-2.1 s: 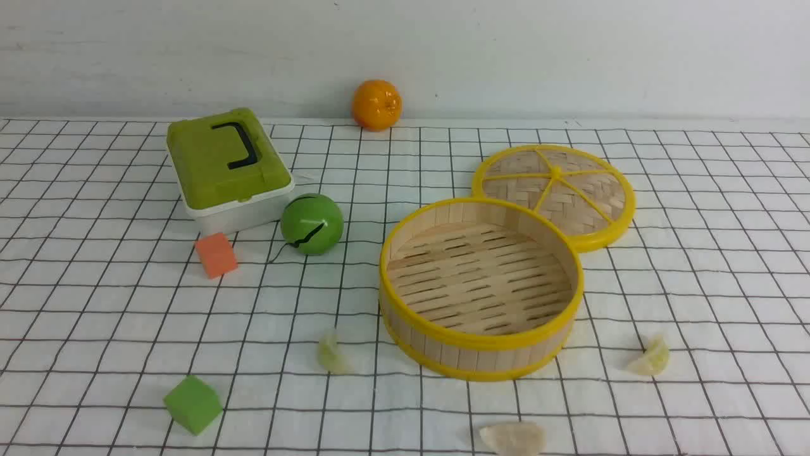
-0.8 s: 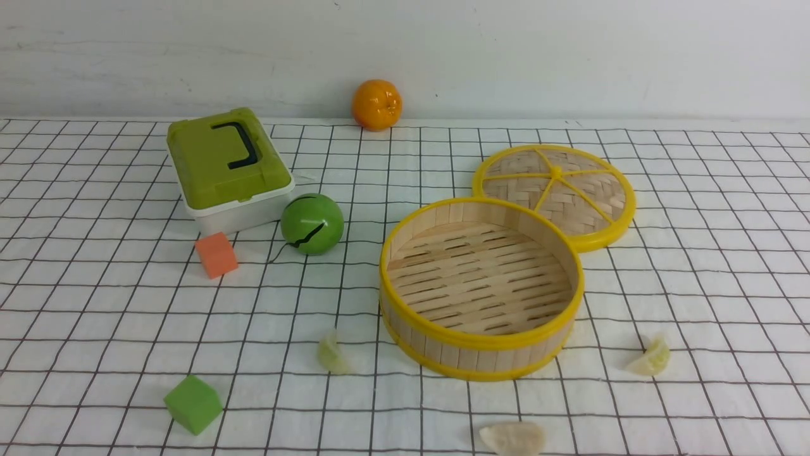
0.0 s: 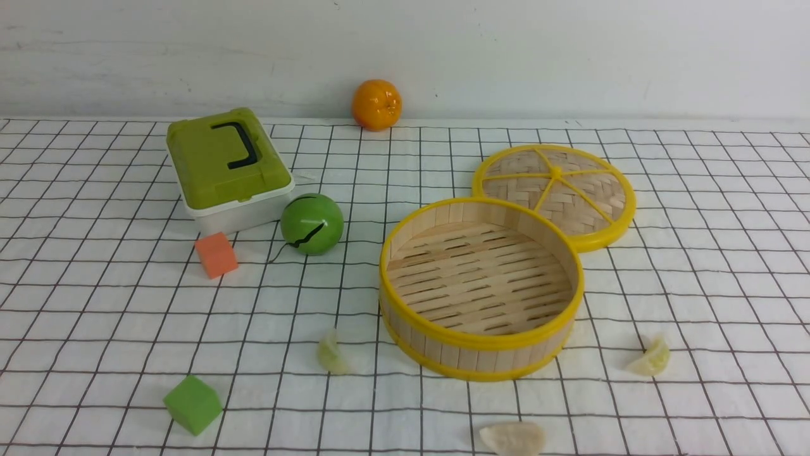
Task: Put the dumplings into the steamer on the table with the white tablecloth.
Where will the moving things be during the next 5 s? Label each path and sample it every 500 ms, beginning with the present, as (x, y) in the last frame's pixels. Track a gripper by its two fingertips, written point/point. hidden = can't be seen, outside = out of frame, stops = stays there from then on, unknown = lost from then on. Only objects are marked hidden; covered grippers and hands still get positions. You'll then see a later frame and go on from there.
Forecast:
pale green dumpling: (334, 355) (334, 355) (334, 355) (334, 355) (334, 355) (334, 355) (414, 220) (473, 248) (472, 262) (472, 262) hidden
robot's left gripper: outside (30, 445)/(7, 420) (17, 395)/(28, 387) (55, 400)/(55, 400) (242, 331)/(290, 333) (312, 353)/(362, 350) (378, 229)/(398, 231) (469, 240)/(487, 242) (452, 239)/(506, 249) (492, 338)/(526, 391) (506, 419)/outside
robot's right gripper: outside outside outside (804, 331)/(804, 331) outside outside outside outside outside outside outside

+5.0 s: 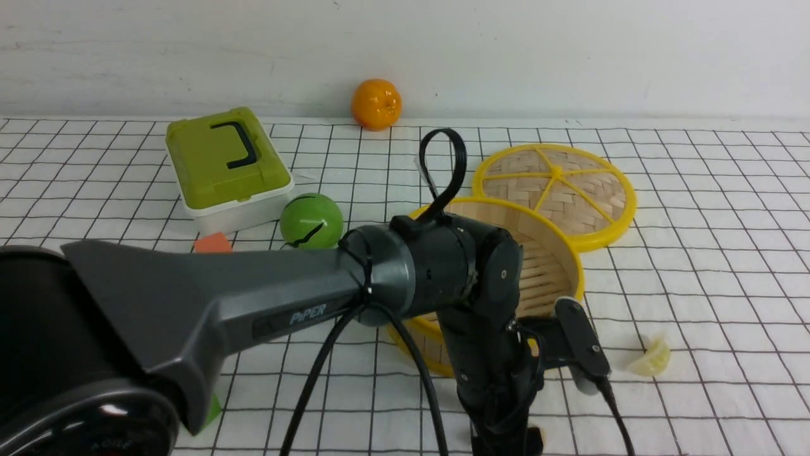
white dumpling: (513, 438) (510, 428) (471, 354) (432, 280) (416, 251) stops
pale green dumpling: (652, 358) (652, 358) (652, 358) (652, 358) (652, 358) (654, 365) (612, 335) (522, 265) (527, 306) stops
robot's left gripper: (504, 421)/outside (516, 388)/(528, 412) (406, 243)/(428, 250) (405, 248)/(440, 255) (364, 115)/(399, 122) (234, 277)/(234, 277) (103, 389)/(103, 389) outside outside stops
robot's right gripper: outside outside (775, 443)/(784, 436) (768, 419)/(781, 415) (677, 353)/(733, 354) (616, 349)/(662, 355) (652, 342)/(672, 343) (499, 250)/(517, 245) (510, 288)/(554, 279) (653, 209)/(683, 201) outside

